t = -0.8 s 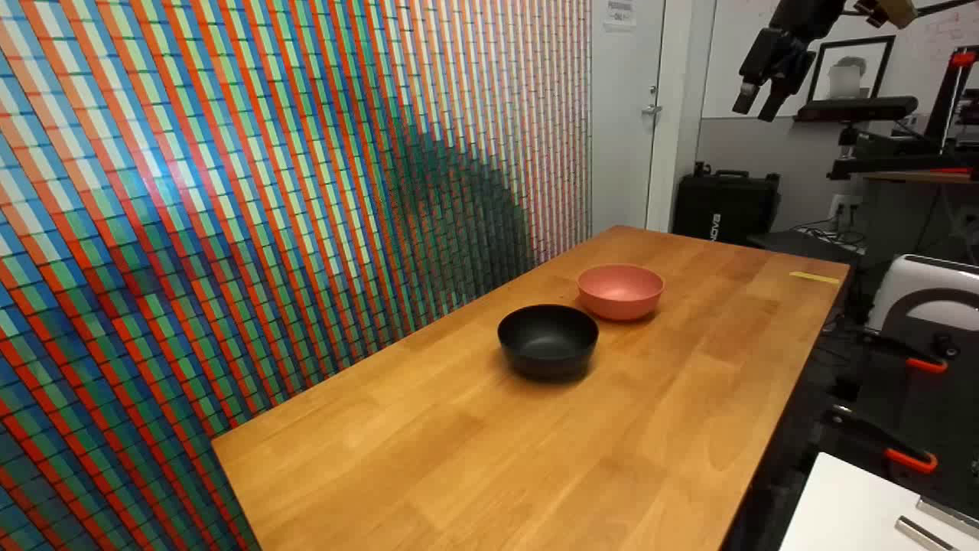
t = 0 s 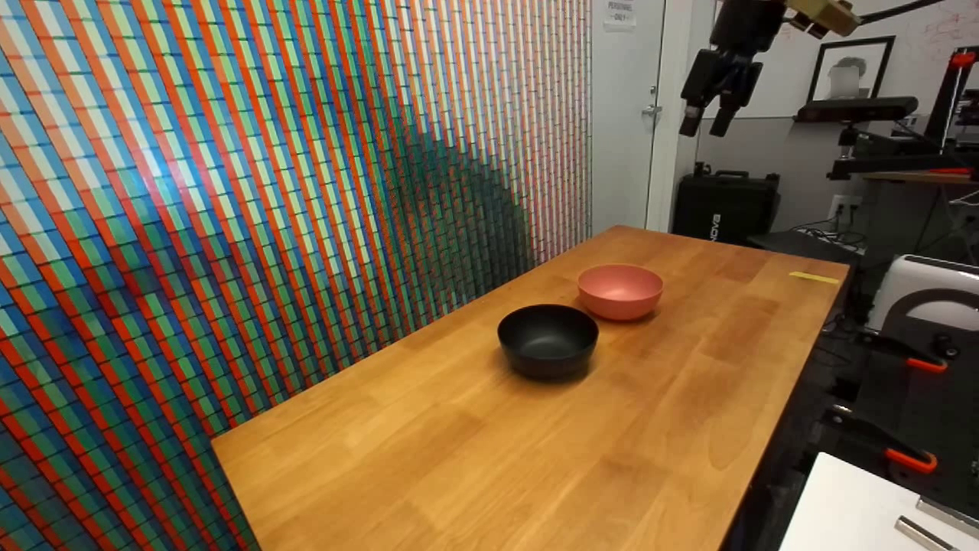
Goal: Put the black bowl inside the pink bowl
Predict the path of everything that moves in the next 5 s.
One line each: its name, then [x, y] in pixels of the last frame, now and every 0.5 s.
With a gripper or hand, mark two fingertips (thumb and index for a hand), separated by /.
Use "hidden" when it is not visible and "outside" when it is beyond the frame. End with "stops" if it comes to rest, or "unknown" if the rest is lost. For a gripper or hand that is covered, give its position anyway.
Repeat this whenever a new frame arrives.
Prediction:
black bowl: [548, 341] [548, 341] [548, 341] [548, 341] [542, 337] [532, 328] [522, 315] [511, 301] [515, 278] [547, 253] [591, 242]
human hand: outside outside [921, 237]/[912, 259] [926, 241]/[917, 261] [932, 242]/[923, 261] [937, 231]/[927, 248] [943, 210]/[932, 225] [949, 189]/[936, 202] outside outside outside
gripper: [714, 136]/[687, 137] [641, 195]/[607, 210] [601, 265]/[568, 286] [584, 299]/[553, 324] [576, 315]/[562, 328] [569, 313]/[565, 317] [566, 308]/[562, 311] [549, 285]/[545, 287] [544, 259]/[541, 261] [585, 234]/[582, 235] [633, 226]/[628, 228]

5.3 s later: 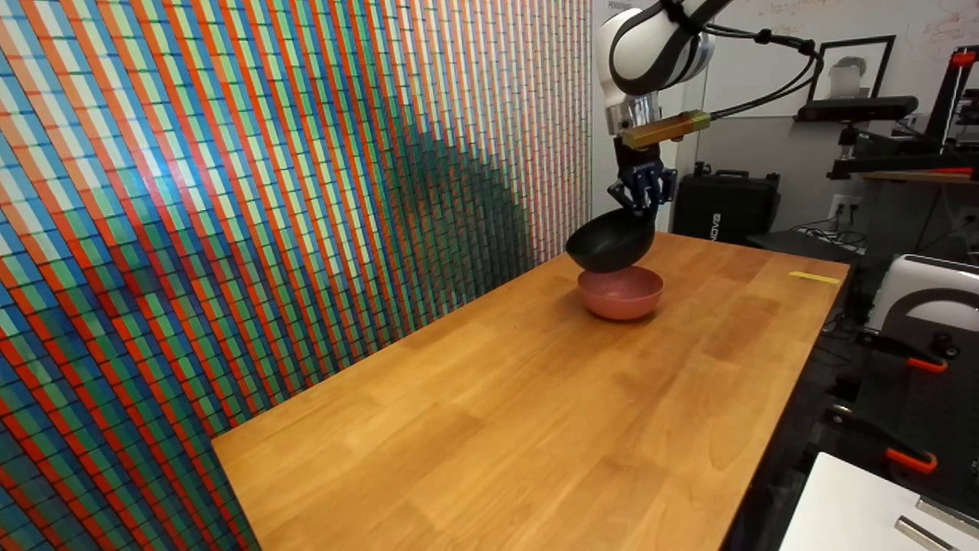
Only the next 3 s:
black bowl: [610, 240] [621, 256] [620, 284] stops
gripper: [652, 226]/[648, 227] [664, 226]/[659, 228] [668, 223]/[648, 229] [667, 208]/[627, 220] [627, 171]/[594, 188] [607, 148]/[578, 165] [606, 144]/[580, 161]

